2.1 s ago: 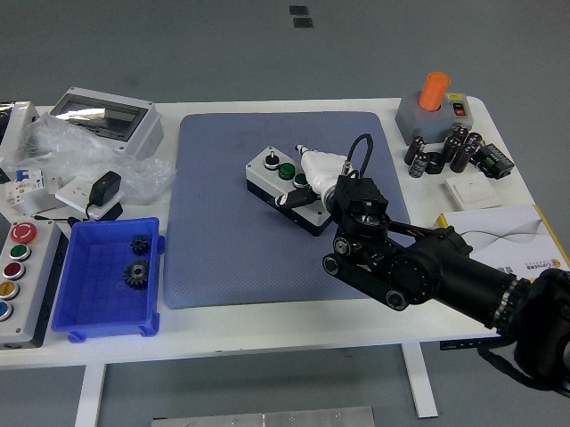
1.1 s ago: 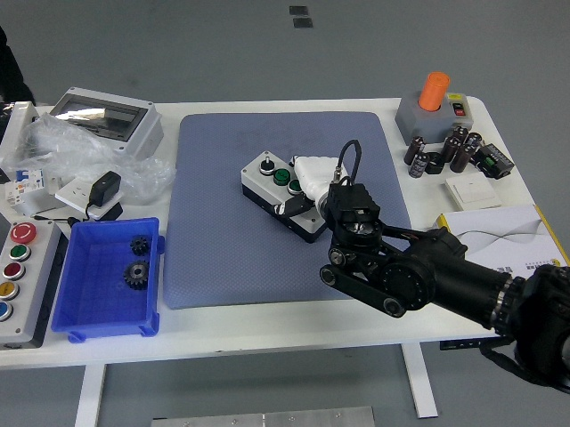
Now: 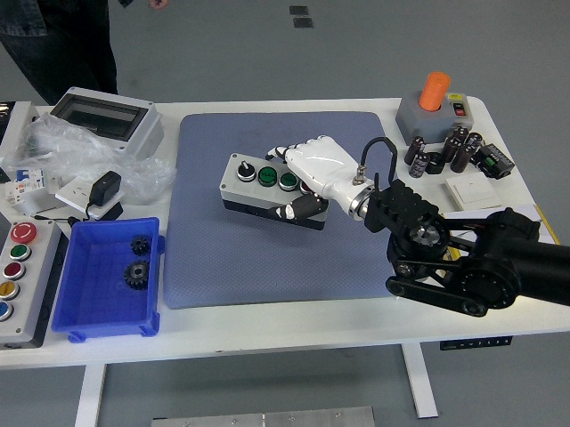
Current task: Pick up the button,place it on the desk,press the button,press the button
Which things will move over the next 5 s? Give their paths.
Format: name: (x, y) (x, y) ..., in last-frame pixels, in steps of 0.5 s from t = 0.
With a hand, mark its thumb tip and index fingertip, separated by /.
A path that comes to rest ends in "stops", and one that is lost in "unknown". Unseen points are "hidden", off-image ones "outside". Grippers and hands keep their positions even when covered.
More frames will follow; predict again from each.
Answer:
grey four-button control box: (274, 191) (270, 206) (275, 210) (288, 208) (289, 209) (290, 208) (295, 204) (297, 199) stops
grey push-button box with black base: (10, 139) (10, 139) (10, 139) (10, 139) (10, 139) (10, 139) (10, 139) (10, 139) (7, 57) hidden hidden
white five-fingered robot hand: (268, 213)/(266, 157) (268, 230)/(261, 173) (273, 233)/(266, 177) (287, 229)/(274, 179) (287, 229)/(275, 180) (289, 228)/(276, 178) (295, 223)/(281, 174) (304, 215)/(281, 164) (324, 201)/(300, 147) (341, 194)/(320, 146) (355, 198)/(336, 163)
human hand on the left: outside (123, 86)/(113, 89) (138, 96)/(131, 101) (33, 82)/(22, 88) (27, 106)/(1, 97) (37, 116)/(2, 101) (37, 117)/(0, 104) (39, 117)/(0, 107) (26, 64)/(1, 66) outside outside
human hand on the right: (151, 4)/(158, 8) outside outside (238, 61)/(248, 61) (250, 31)/(259, 29) outside (257, 30)/(261, 27) outside (254, 35)/(261, 33) outside outside

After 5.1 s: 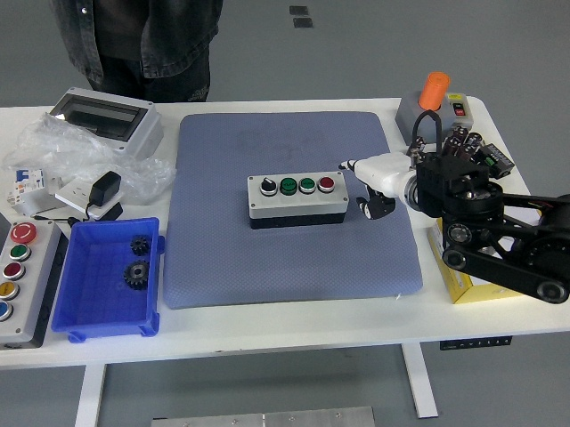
grey push-button box with black base: hidden hidden hidden hidden (3, 59) (7, 105) (10, 124) stops
white five-fingered robot hand: (358, 199)/(339, 166) (345, 201)/(325, 175) (344, 215)/(327, 185) (346, 194)/(328, 166) (352, 161)/(339, 124) (376, 115)/(394, 65) (407, 98)/(423, 55) (458, 93)/(458, 62) (564, 101)/(555, 80) (568, 138)/(568, 109) (568, 141)/(568, 111)
human hand on the left: outside outside outside (18, 9)/(3, 21) (9, 14)/(18, 57) (36, 81)/(26, 114) outside outside outside outside outside

